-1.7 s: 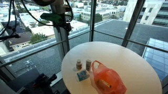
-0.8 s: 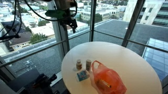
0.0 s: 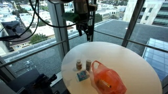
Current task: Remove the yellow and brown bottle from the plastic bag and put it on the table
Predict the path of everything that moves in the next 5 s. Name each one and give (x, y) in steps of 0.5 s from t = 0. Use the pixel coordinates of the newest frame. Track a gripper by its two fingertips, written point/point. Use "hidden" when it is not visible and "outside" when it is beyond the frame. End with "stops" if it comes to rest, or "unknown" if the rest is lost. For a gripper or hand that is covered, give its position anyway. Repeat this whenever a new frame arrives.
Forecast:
gripper: (88, 41)/(81, 36) (96, 50)/(90, 44) (101, 63)/(95, 56) (102, 66)/(96, 58) (101, 68)/(96, 59) (105, 74)/(100, 64) (107, 78)/(100, 68) (108, 84)/(101, 73) (106, 85)/(100, 74) (102, 85)/(97, 74) (100, 88)/(97, 76)

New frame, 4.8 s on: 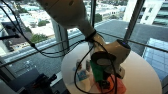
yellow and brown bottle: (105, 84) (106, 81) (107, 78) (108, 73) (108, 69) (101, 67) (92, 62) (90, 62) (88, 61) (84, 55) (81, 54)
red plastic bag: (109, 81) (109, 79) (109, 78) stops
gripper: (101, 87)/(97, 75) (99, 87)/(98, 79) (102, 82)/(101, 77) (105, 76)/(103, 71) (102, 72)/(100, 67) (95, 71)/(94, 66) (87, 66)/(85, 61) (86, 65)/(84, 61) (85, 64)/(83, 60) (81, 58)/(78, 55) (77, 55)/(74, 53)

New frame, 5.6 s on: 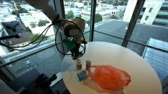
yellow and brown bottle: (77, 56) (78, 60) (79, 61) (79, 61) (78, 60) (77, 61) (77, 62) stops
white pill bottle with orange label: (79, 64) (81, 65) (83, 66) stops
gripper: (75, 59)/(72, 57) (76, 63)/(73, 60) (77, 65)/(75, 62) (77, 65)/(75, 62) (76, 63)/(73, 61) (75, 64)/(73, 62) (76, 65)/(72, 62) (78, 64)/(72, 60) (81, 60)/(75, 56) (83, 55)/(76, 51) (84, 54)/(77, 49)

